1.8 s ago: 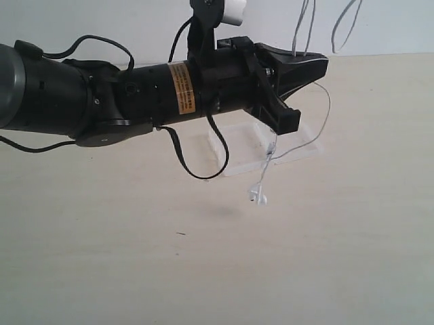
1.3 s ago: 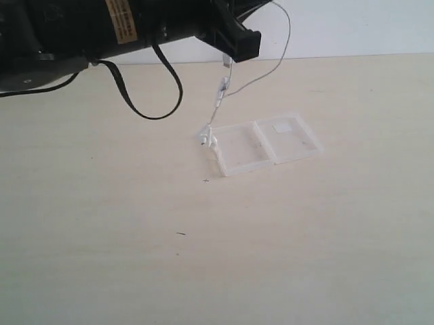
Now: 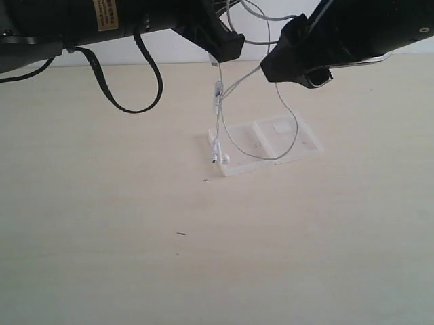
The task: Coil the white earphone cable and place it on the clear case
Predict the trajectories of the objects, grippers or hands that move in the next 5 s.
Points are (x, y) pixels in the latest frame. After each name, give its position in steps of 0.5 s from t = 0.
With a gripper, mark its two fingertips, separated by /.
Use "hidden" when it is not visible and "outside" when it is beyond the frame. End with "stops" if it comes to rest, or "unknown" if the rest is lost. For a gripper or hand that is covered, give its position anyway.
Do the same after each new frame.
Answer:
white earphone cable: (248, 91) (245, 101) (242, 110) (238, 113) (233, 108) (227, 106) (237, 112) (234, 110) (231, 108) stops
robot's right gripper: (265, 72)/(312, 45) (275, 121)/(326, 71) (275, 108)/(321, 42) (282, 187)/(334, 129) (253, 136)/(316, 102) (248, 146)/(309, 115) (259, 148)/(305, 125) (238, 142)/(284, 124) (235, 144)/(281, 127) (238, 151)/(282, 127) (242, 130)/(288, 105)

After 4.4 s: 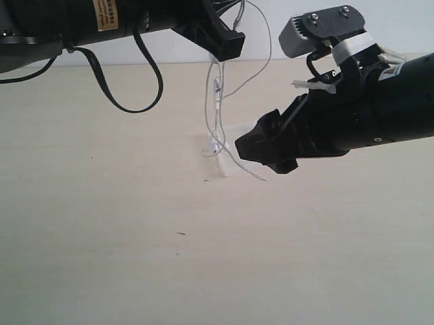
white earphone cable: (229, 106) (230, 108) (231, 110) (230, 109) (228, 106) (231, 107) (237, 117) stops
robot's right gripper: (238, 151)/(282, 129) (242, 138)/(287, 113) (236, 137)/(282, 114) (231, 171)/(272, 132) (211, 195)/(245, 142) (232, 189)/(272, 146) (224, 156)/(267, 119) (211, 135)/(265, 94) (183, 125)/(236, 91) (178, 129)/(229, 91) (197, 116)/(215, 102)

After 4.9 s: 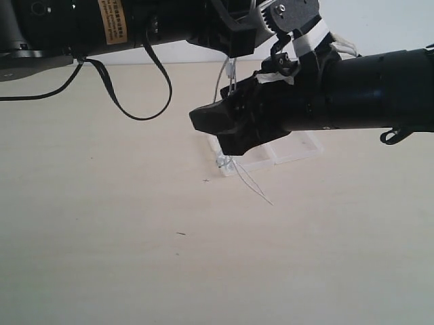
white earphone cable: (236, 121) (241, 117) (257, 114) (266, 125) (267, 140) (273, 128) (284, 109) (283, 95) (283, 85) (285, 85) (278, 89)
robot's left gripper: outside outside outside/(292, 20) outside/(275, 13) outside/(270, 45) outside/(247, 54) (224, 50)/(251, 130) (230, 88)/(241, 120) (207, 85)/(208, 85) (155, 80)/(155, 80) (119, 83)/(119, 84)
robot's right gripper: (191, 120)/(220, 98) (209, 109)/(212, 106) (232, 113)/(235, 110) (237, 115)/(241, 113) (239, 115)/(242, 113) (241, 93)/(245, 90) (256, 62)/(260, 59) (257, 62)/(260, 60) (262, 40)/(266, 37) (266, 57)/(270, 55) (245, 61)/(248, 60)

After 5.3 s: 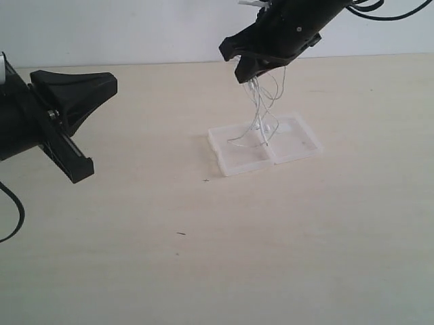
white earphone cable: (262, 108) (261, 127) (263, 141) (263, 146) (265, 147) (266, 146) (266, 144) (268, 144) (269, 143) stops
clear plastic case: (264, 144) (264, 144) (264, 144) (265, 144) (268, 144) (271, 145) stops
robot's right gripper: (239, 78)/(242, 77) (238, 102)/(241, 101) (247, 122)/(250, 121) (252, 132)/(255, 131) (250, 140)/(256, 138) (238, 147)/(267, 137) (237, 138)/(267, 130) (247, 144)/(279, 137) (267, 148)/(301, 139) (274, 151)/(308, 141) (279, 146)/(314, 135)

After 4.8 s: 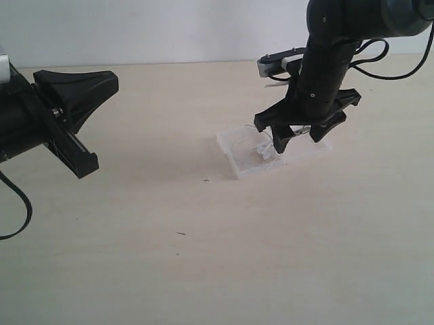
white earphone cable: (272, 142) (273, 142) (274, 140) (275, 139) (277, 139) (279, 139) stops
robot's left gripper: (119, 79)/(119, 79) (119, 78)/(119, 78) (121, 80)/(121, 80) (121, 80)/(122, 81) (122, 79)/(122, 80) (123, 81)/(123, 81) (124, 83)/(125, 83) (124, 84)/(125, 84) (124, 84)/(125, 85) (78, 96)/(78, 96) outside
robot's right gripper: (277, 150)/(312, 140) (282, 153)/(316, 141) (304, 176)/(333, 157) (324, 169)/(347, 142) (334, 147)/(338, 110) (324, 164)/(331, 130) (309, 178)/(321, 147) (299, 178)/(311, 156) (293, 111)/(294, 111) (333, 109)/(333, 109) (390, 149)/(390, 149)

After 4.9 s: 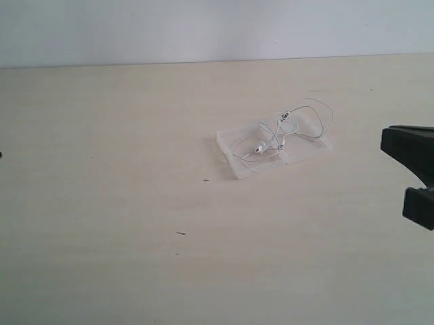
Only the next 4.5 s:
robot's left gripper: (3, 147)/(3, 148) outside outside outside outside outside outside outside outside outside
robot's right gripper: (383, 142)/(383, 142) (400, 165)/(401, 165) (400, 165)/(400, 165) outside outside stops

